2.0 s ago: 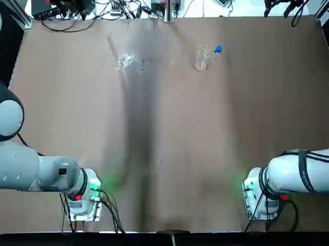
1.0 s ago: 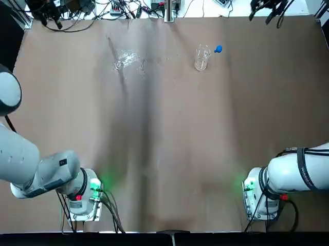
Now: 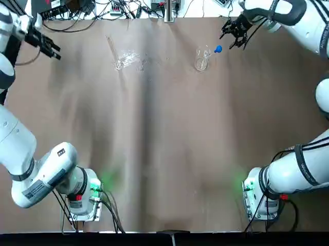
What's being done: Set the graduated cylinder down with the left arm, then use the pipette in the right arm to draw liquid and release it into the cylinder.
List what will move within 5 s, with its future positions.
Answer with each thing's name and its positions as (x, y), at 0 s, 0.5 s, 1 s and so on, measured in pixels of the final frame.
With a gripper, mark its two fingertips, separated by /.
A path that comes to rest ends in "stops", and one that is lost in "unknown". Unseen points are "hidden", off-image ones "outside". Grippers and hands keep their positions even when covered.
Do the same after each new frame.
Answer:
glass pipette with blue bulb: (210, 55) (210, 55) (210, 55) (210, 55) (210, 55) (210, 55) (210, 55) (210, 55) (210, 52) (210, 49) (212, 46)
left gripper: (60, 58)/(60, 50) (71, 62)/(72, 50) (82, 64)/(86, 48) (97, 71)/(101, 55) (105, 70)/(108, 54) (109, 64)/(111, 49) (114, 61)/(116, 47) (116, 59)/(117, 49) (116, 57)/(117, 49) (117, 56)/(118, 50) (123, 56)/(124, 50)
right gripper: (220, 38)/(230, 49) (217, 46)/(225, 55) (216, 48)/(222, 55) (217, 48)/(221, 54) (217, 48)/(220, 52) (217, 48)/(220, 52) (217, 48)/(220, 52) (217, 48)/(220, 52) (217, 45)/(220, 49) (217, 42)/(220, 46) (219, 39)/(222, 43)

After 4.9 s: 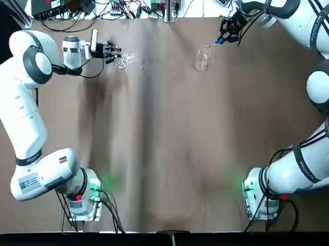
clear glass graduated cylinder: (118, 51) (137, 53) (151, 56) (157, 58) (162, 59) stops
glass pipette with blue bulb: (211, 47) (214, 45) (217, 40) (219, 38) (221, 35) (221, 33) (221, 31) (219, 30) (214, 28) (210, 26) (206, 27)
left gripper: (121, 56)/(121, 50) (140, 60)/(141, 53) (154, 62)/(155, 55) (159, 64)/(160, 57) (164, 65)/(164, 58) (161, 68)/(161, 55) (150, 67)/(151, 53) (131, 61)/(132, 52) (112, 50)/(113, 44) (87, 34)/(93, 38) (71, 26)/(82, 29)
right gripper: (218, 39)/(222, 44) (222, 38)/(225, 42) (226, 32)/(229, 36) (229, 29)/(232, 33) (231, 25)/(234, 30) (231, 23)/(234, 27) (232, 20)/(235, 25) (230, 19)/(234, 23) (226, 18)/(230, 23) (223, 16)/(226, 21) (220, 15)/(224, 20)

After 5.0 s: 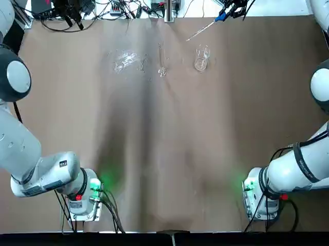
glass pipette with blue bulb: (206, 27) (201, 29) (195, 26) (189, 23) (185, 24) (181, 25) (180, 28) (178, 30) (178, 31) (177, 32) (176, 33)
left gripper: (71, 26)/(82, 29) (75, 32)/(91, 32) (75, 32)/(92, 31) (74, 31)/(92, 30) (77, 29)/(96, 27) (79, 27)/(98, 24) (76, 24)/(96, 21) (74, 21)/(94, 19) stops
right gripper: (220, 15)/(224, 20) (214, 17)/(218, 22) (207, 15)/(211, 21) (201, 13)/(204, 19) (196, 14)/(200, 20) (192, 15)/(196, 21) (190, 17)/(194, 23) (189, 19)/(193, 26) (188, 20)/(193, 26) (187, 21)/(191, 27) (186, 22)/(191, 28)

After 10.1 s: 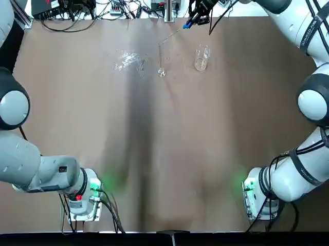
glass pipette with blue bulb: (176, 33) (176, 33) (176, 33) (176, 33) (176, 33) (177, 32) (178, 30) (179, 28) (187, 18) (206, 16) (214, 23)
right gripper: (187, 24)/(189, 28) (187, 24)/(189, 28) (188, 24)/(190, 28) (188, 24)/(190, 28) (188, 24)/(190, 28) (189, 23)/(191, 27) (189, 21)/(192, 25) (191, 18)/(193, 22) (197, 9)/(199, 13) (216, 8)/(218, 11) (222, 14)/(224, 17)

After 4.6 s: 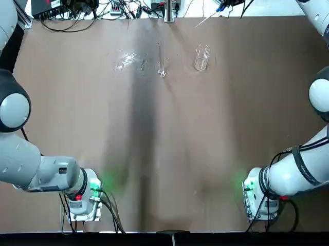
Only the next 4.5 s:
glass pipette with blue bulb: (210, 16) (214, 24) (216, 33) (211, 42) (208, 46) (208, 48) (208, 50) (209, 52) (210, 55) (210, 55)
left gripper: (75, 18)/(96, 18) (74, 17)/(95, 17) (73, 16)/(94, 15) (70, 15)/(92, 14) (70, 15)/(91, 13) (70, 15)/(91, 14) (71, 15)/(92, 14) (71, 15)/(92, 14) (68, 15)/(89, 14) (66, 15)/(86, 14)
right gripper: (220, 7)/(222, 11) (223, 16)/(225, 19) (223, 25)/(225, 28) (217, 33)/(220, 35) (213, 36)/(216, 38) (212, 39)/(217, 40) (212, 42)/(217, 43) (209, 42)/(221, 42) (214, 34)/(229, 35) (226, 25)/(242, 26)

